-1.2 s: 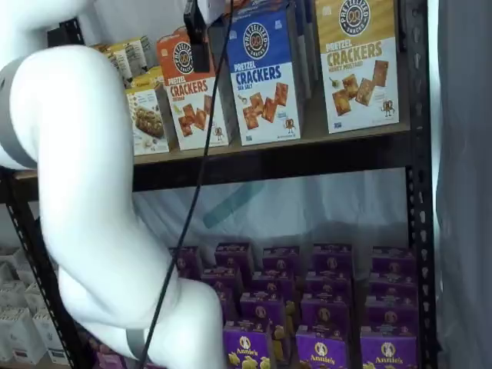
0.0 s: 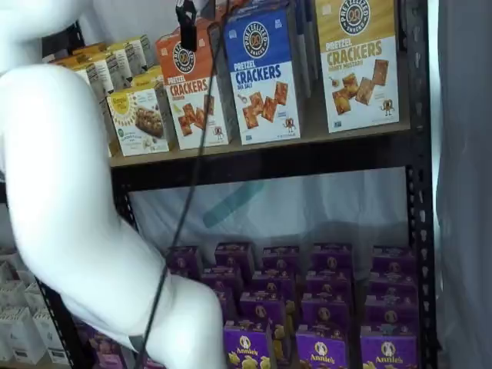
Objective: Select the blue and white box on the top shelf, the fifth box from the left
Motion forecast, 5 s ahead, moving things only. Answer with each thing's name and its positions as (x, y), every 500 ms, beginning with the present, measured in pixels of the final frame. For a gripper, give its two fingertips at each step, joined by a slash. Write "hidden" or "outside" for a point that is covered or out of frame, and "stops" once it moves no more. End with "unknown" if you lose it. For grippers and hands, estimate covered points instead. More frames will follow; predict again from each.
blue and white pretzel crackers box: (264, 76) (264, 76) (264, 76) (264, 76) (264, 76) (264, 76) (264, 76) (263, 77) (262, 77) (259, 79) (253, 84)
robot gripper: (189, 49)/(209, 39) (204, 46)/(221, 37) (218, 42)/(232, 34) (230, 40)/(242, 33) (233, 42)/(244, 34) (236, 44)/(246, 36) (238, 46)/(247, 37) (239, 48)/(247, 40) (240, 50)/(247, 42) (237, 53)/(244, 45) (229, 57)/(237, 49)

